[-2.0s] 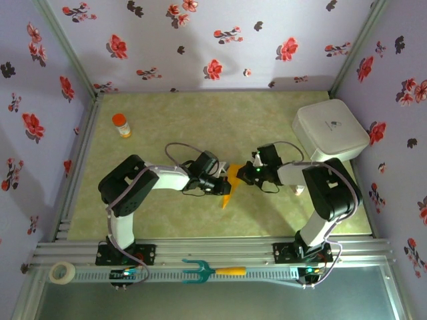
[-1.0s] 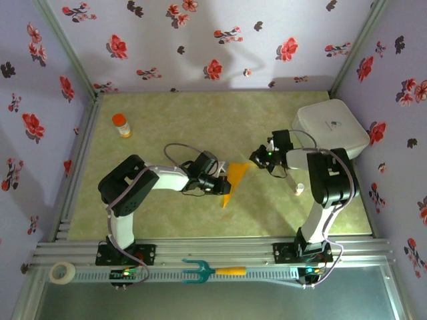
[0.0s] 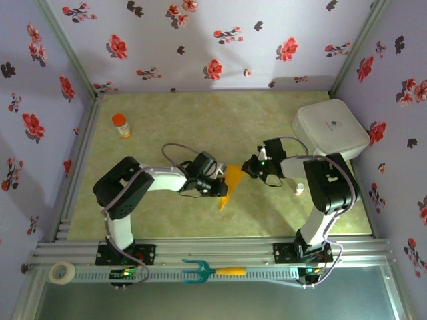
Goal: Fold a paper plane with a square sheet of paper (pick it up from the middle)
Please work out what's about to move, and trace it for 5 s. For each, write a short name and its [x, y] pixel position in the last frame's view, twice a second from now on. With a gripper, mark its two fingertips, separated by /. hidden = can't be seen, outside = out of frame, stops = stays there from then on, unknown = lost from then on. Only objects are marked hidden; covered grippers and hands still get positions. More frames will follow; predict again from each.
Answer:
robot's left gripper: [228, 194]/[228, 194] [239, 180]/[239, 180] [234, 190]/[234, 190] [231, 197]/[231, 197] [231, 196]/[231, 196] [230, 196]/[231, 197] [225, 201]/[226, 201] [228, 197]/[229, 197] [226, 200]/[227, 201] [218, 208]/[220, 208] [220, 200]/[221, 200]
robot's right gripper: [242, 170]/[242, 170] [242, 170]/[242, 171] [242, 170]/[242, 171] [243, 170]/[244, 171] [237, 175]/[237, 176] [235, 181]/[236, 181] stops

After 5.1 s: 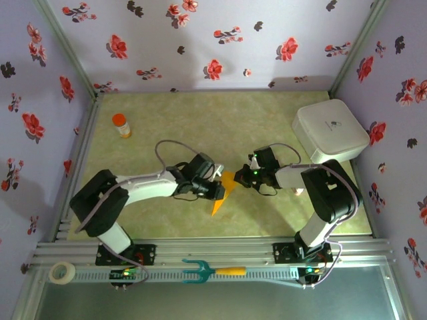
orange paper plane: [225, 188] [226, 187] [228, 186] [229, 185] [230, 184] [227, 181] stops
robot's left gripper: [223, 195]/[224, 196] [223, 200]/[223, 200] [224, 198]/[224, 198] [226, 196]/[226, 196] [226, 196]/[226, 196] [220, 189]/[221, 189] [216, 181]/[219, 180] [210, 179]/[214, 178] [210, 181]/[214, 180] [212, 185]/[216, 184] [214, 185]/[218, 184]
robot's right gripper: [235, 180]/[235, 180] [235, 178]/[236, 179] [229, 184]/[229, 184] [242, 171]/[243, 171] [246, 161]/[247, 161] [241, 175]/[242, 176] [235, 175]/[236, 176] [227, 175]/[229, 176] [230, 180]/[231, 181] stops

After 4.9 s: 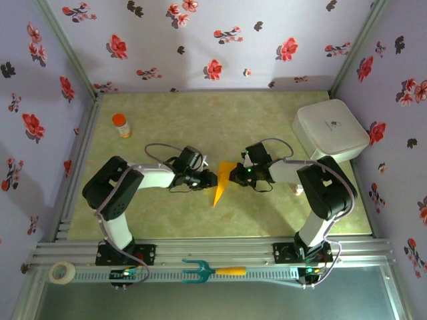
orange paper plane: [225, 178] [225, 178] [225, 178] [225, 178] [225, 178] [225, 179] [220, 176] [215, 174] [209, 175] [205, 179] [205, 179]
robot's left gripper: [214, 185]/[218, 184] [214, 180]/[219, 179] [214, 185]/[218, 183] [215, 187]/[219, 186] [217, 187]/[221, 186] [219, 189]/[222, 188] [223, 187]/[224, 187] [217, 183]/[218, 183] [207, 184]/[207, 184] stops
robot's right gripper: [230, 179]/[232, 180] [230, 179]/[232, 180] [230, 179]/[232, 180] [230, 179]/[232, 180] [230, 179]/[232, 180] [230, 179]/[231, 180] [230, 179]/[232, 180] [232, 171]/[234, 173] [234, 170]/[237, 172] stops

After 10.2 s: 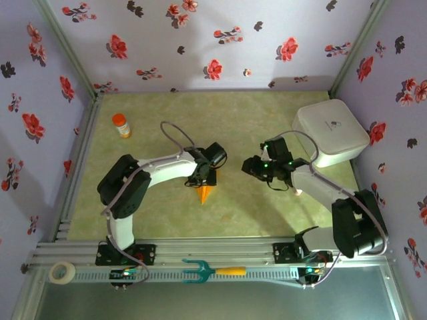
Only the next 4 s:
robot's left gripper: [198, 181]/[210, 181] [189, 168]/[203, 167] [135, 163]/[154, 158] [110, 164]/[133, 159] [122, 151]/[145, 150] [113, 151]/[137, 148] stops
robot's right gripper: [244, 168]/[250, 172] [272, 150]/[286, 154] [287, 150]/[308, 151] [291, 144]/[310, 147] [288, 145]/[310, 149] stops

